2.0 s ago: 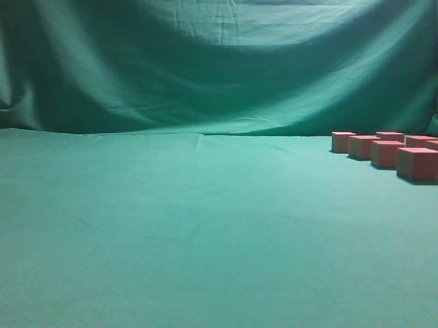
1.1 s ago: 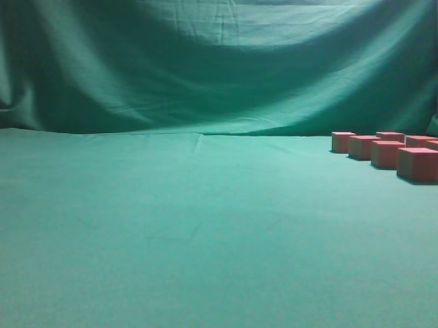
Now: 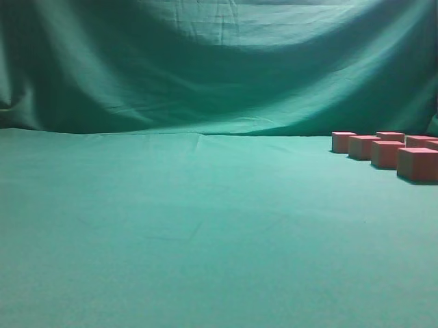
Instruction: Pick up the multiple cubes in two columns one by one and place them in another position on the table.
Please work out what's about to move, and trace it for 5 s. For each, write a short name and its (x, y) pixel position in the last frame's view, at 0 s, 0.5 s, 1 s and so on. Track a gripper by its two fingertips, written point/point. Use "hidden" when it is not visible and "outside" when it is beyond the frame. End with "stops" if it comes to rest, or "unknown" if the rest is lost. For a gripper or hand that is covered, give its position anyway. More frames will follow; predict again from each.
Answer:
pink cube: hidden hidden hidden hidden hidden hidden (418, 83) (330, 85) (267, 131) (268, 148) (270, 155)
black robot gripper: outside outside outside outside outside (416, 183)/(437, 176) (397, 116)/(434, 110) (309, 96)/(341, 92) (252, 143)/(277, 139) (254, 160)/(278, 155) (255, 166)/(279, 161)

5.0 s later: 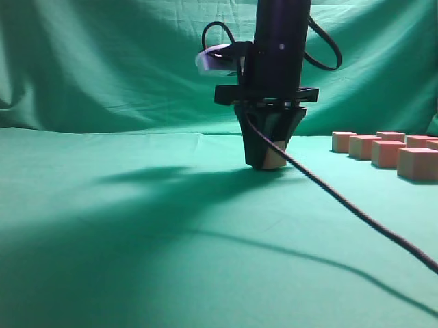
pink cube: hidden hidden hidden hidden hidden hidden hidden (309, 37) (246, 91) (223, 132) (225, 146)
black robot gripper: (255, 167)/(279, 162) (232, 127)/(278, 121) outside outside outside outside outside (294, 46)/(318, 42) (237, 101)/(252, 98) (217, 143)/(228, 140) (218, 156)/(229, 153)

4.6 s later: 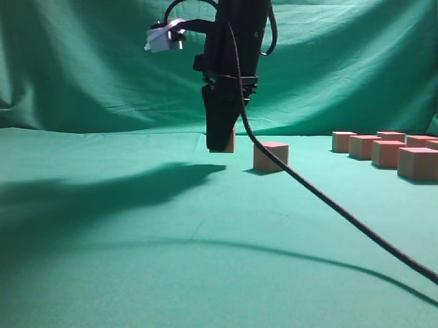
pink cube: (222, 139) (226, 148) (228, 154) stops
pink cube: (418, 164) (418, 164) (418, 164) (418, 164) (418, 164) (418, 164) (417, 164) (416, 164) (312, 73) (230, 74) (188, 130)
black robot gripper: (216, 150)/(227, 146) (219, 158)/(230, 155) (221, 142)/(235, 139) (223, 48)/(246, 44) outside (412, 109)/(437, 106) (408, 133)/(436, 129) (402, 166)/(434, 161) (295, 75)/(328, 70) (214, 76)/(246, 73) (172, 134)/(203, 133)

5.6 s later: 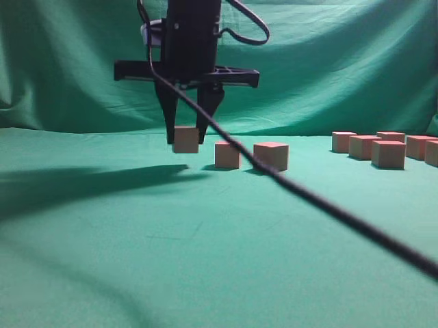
pink cube: (185, 139) (185, 146) (185, 152) stops
pink cube: hidden hidden hidden hidden hidden hidden hidden hidden (398, 100) (289, 120) (144, 146)
black robot gripper: (170, 143)/(201, 143) (163, 136)/(201, 135) (155, 128)/(202, 127) outside outside outside outside outside (381, 103)/(417, 96) (275, 125)/(303, 119) (136, 154)/(153, 150)

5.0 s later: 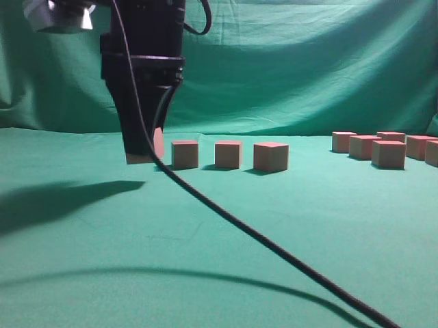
pink cube: (144, 146) (152, 154) (153, 159) stops
pink cube: (388, 154) (388, 154) (388, 154) (388, 154) (388, 154) (388, 154) (388, 154) (388, 154) (388, 154) (388, 154) (353, 110)
black robot gripper: (136, 154)/(153, 150) (144, 164)/(159, 158) (145, 168)/(161, 162) (145, 172)/(161, 164) (144, 175)/(162, 165) (145, 117)/(167, 107) (146, 57)/(172, 47) outside (380, 101)/(435, 106) (374, 144)/(420, 149) (338, 109)/(378, 112)

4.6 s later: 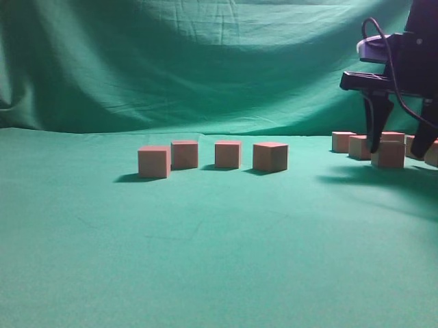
pink cube: (388, 154) (344, 99) (276, 74) (162, 136) (173, 154) (169, 169) (174, 169) stops
black robot gripper: (373, 152)/(417, 157) (329, 99)/(368, 101) (261, 76)/(296, 76) (145, 141)/(182, 140) (157, 161)/(191, 156) (153, 176)/(188, 171) (159, 178)/(192, 173) (160, 118)/(208, 113) (161, 73)/(220, 68) outside outside

